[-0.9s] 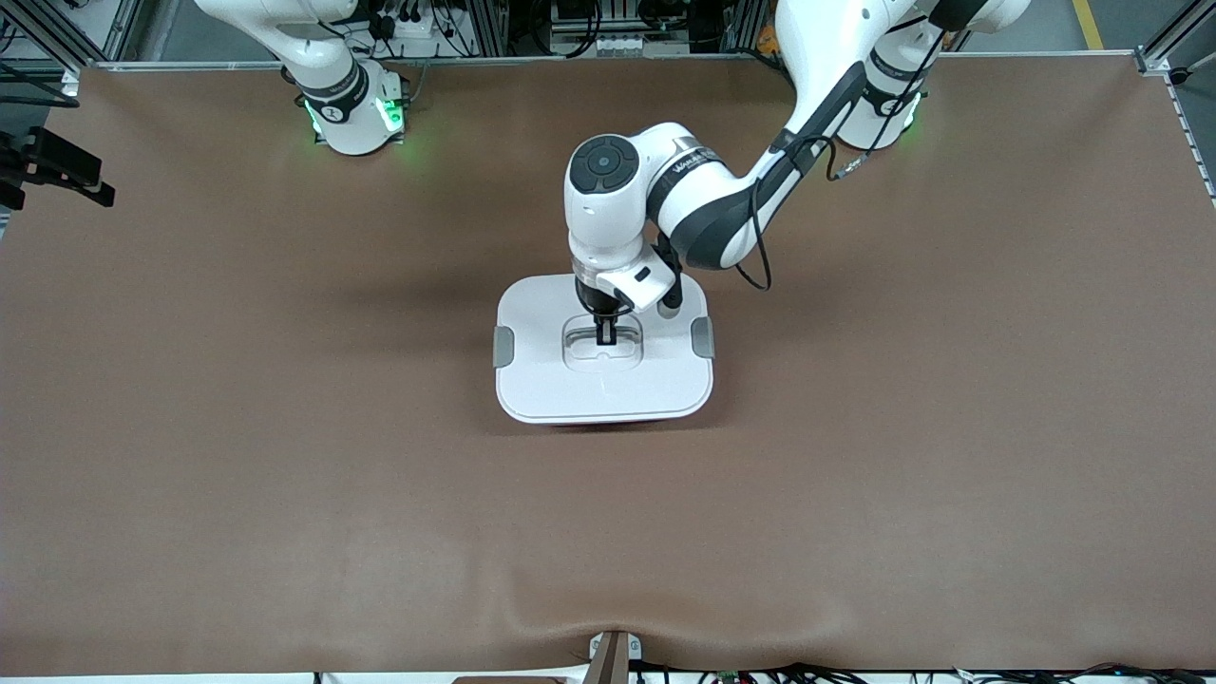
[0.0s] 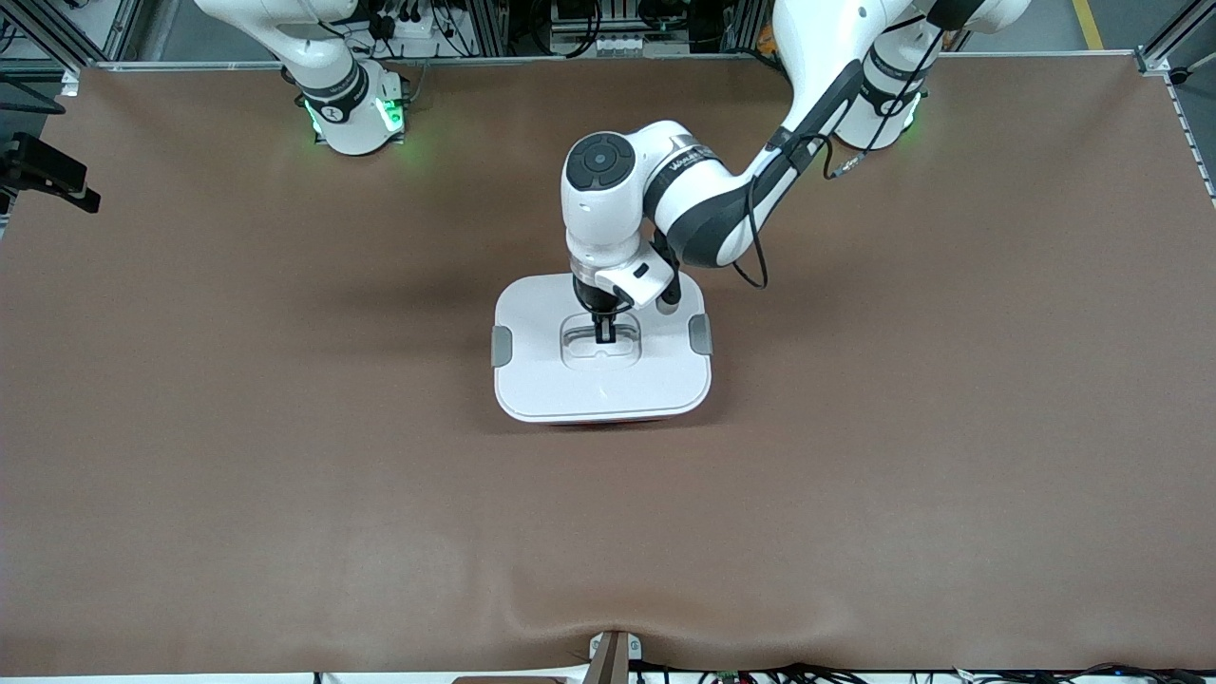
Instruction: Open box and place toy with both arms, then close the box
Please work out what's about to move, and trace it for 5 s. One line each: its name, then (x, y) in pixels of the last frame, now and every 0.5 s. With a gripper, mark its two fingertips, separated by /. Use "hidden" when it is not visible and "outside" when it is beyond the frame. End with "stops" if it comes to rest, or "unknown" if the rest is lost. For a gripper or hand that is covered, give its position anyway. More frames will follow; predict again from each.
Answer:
robot's left gripper: (604, 330)/(603, 327) (603, 329)/(603, 325) (603, 336)/(602, 316) (603, 350)/(598, 300) (636, 355)/(635, 301) (715, 346)/(721, 285) (822, 361)/(826, 295) (934, 380)/(941, 311) (1000, 374)/(1009, 305) (1029, 366)/(1053, 303) (1073, 348)/(1115, 294)

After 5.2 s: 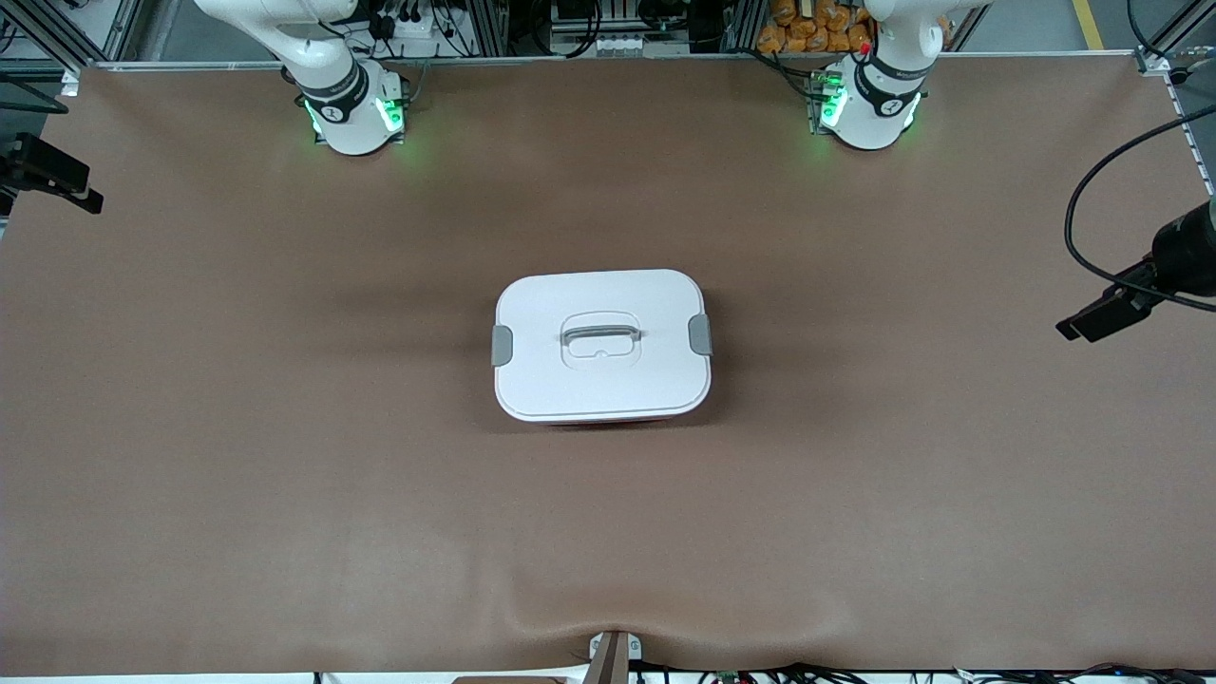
robot's left gripper: (1074, 334)/(1126, 287) (1073, 310)/(1134, 269) (1098, 276)/(1175, 252) (1063, 237)/(1145, 219) (1025, 200)/(1106, 186) (1012, 195)/(1095, 184) (1003, 200)/(1085, 192) (1009, 202)/(1091, 194) (1008, 200)/(1091, 191) (1009, 192)/(1092, 184) (1021, 194)/(1103, 184)

